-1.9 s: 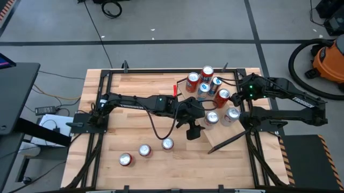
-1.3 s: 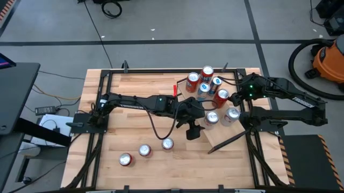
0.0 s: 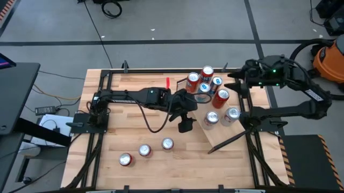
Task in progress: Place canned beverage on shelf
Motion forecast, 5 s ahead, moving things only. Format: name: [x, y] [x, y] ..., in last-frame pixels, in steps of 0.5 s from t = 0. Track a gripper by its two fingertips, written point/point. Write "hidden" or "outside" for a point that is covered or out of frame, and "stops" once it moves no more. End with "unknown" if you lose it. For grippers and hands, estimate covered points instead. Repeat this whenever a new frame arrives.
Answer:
robot's left gripper: [194, 108]/[196, 120] [184, 110]/[188, 122] [170, 128]/[173, 141] [168, 132]/[167, 146] [157, 142]/[154, 154] [148, 148]/[147, 158] [133, 152]/[138, 163] [122, 156]/[127, 170] [108, 167]/[114, 180] [106, 144]/[114, 155] [114, 157]/[119, 169]
robot's right gripper: [224, 85]/[227, 76] [213, 93]/[214, 80] [196, 107]/[194, 92] [192, 106]/[193, 93] [192, 111]/[195, 99] [192, 112]/[194, 98] [193, 116]/[193, 101] stops

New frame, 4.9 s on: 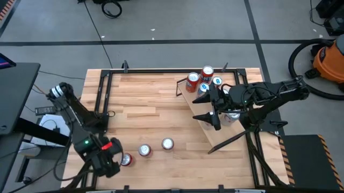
red soda can: [126, 160] [126, 160] [130, 159] [134, 158] [135, 157] [139, 145] [149, 130] [156, 127] [161, 127] stops
robot's left gripper: [112, 153]/[117, 165] [118, 156]/[123, 168] [127, 154]/[130, 167] [132, 152]/[135, 165] [133, 152]/[136, 163] [129, 139]/[133, 150] [143, 127]/[147, 137] [150, 125]/[154, 134] [158, 123]/[161, 133] stops

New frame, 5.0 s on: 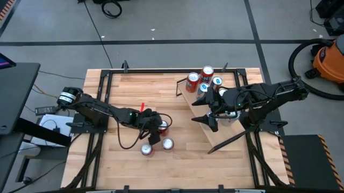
red soda can: [163, 128] [162, 128] [163, 129] [164, 129] [168, 129] [174, 129] [178, 127] stops
robot's left gripper: [158, 124]/[161, 133] [157, 125]/[160, 134] [156, 127]/[159, 137] [156, 129]/[158, 135] [161, 129]/[162, 133] [167, 129]/[169, 133] [169, 127]/[171, 131] [157, 125]/[159, 129] [151, 122]/[154, 125] [146, 119]/[148, 122] [144, 119]/[147, 122]
robot's right gripper: [191, 119]/[192, 105] [187, 128]/[187, 114] [184, 135]/[183, 121] [184, 134]/[183, 120] [183, 132]/[183, 118] [185, 133]/[184, 120] [182, 133]/[181, 118] [176, 137]/[173, 123] [173, 134]/[170, 121] [176, 133]/[172, 119] [179, 133]/[176, 121]

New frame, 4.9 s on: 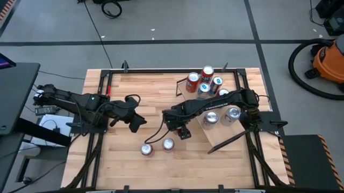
red soda can: [178, 127] [180, 122] [182, 117] [187, 109] [191, 106] [195, 107] [198, 108] stops
robot's right gripper: [180, 133]/[176, 121] [178, 131]/[175, 120] [179, 126]/[176, 114] [189, 114]/[187, 101] [193, 109]/[192, 96] [196, 111]/[195, 98] [200, 112]/[199, 100] [202, 113]/[199, 100] [202, 113]/[200, 99] [200, 107]/[198, 93] [187, 111]/[185, 96]

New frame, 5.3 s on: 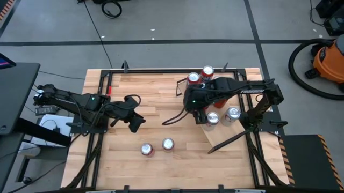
silver soda can: [230, 117] [230, 117] [230, 117] [230, 117] [230, 117] hidden hidden [231, 115] [232, 113] [226, 111] [225, 110]
robot's right gripper: [190, 113]/[189, 103] [194, 111]/[193, 106] [194, 112]/[194, 107] [198, 126]/[197, 121] [203, 123]/[202, 119] [204, 131]/[203, 127] [222, 139]/[221, 135] [232, 132]/[232, 127] [234, 127]/[235, 123] [232, 122]/[233, 118] [234, 131]/[234, 128]

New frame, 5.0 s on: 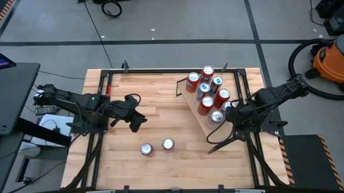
silver and red soda can: [168, 144] [168, 144] [168, 144] [168, 144] [168, 144] [168, 144] [168, 144] hidden hidden hidden [176, 145]
robot's left gripper: [145, 117]/[147, 120] [155, 126]/[156, 130] [154, 135]/[155, 139] [149, 143]/[150, 146] [142, 141]/[143, 145] [138, 139]/[140, 143] stops
robot's right gripper: [234, 131]/[234, 128] [209, 142]/[209, 140] [182, 142]/[181, 141] [172, 139]/[172, 134] [167, 149]/[168, 135] [161, 147]/[164, 134] [163, 149]/[166, 136] [165, 149]/[168, 138] [175, 156]/[169, 145] [176, 156]/[173, 141] [171, 151]/[177, 138]

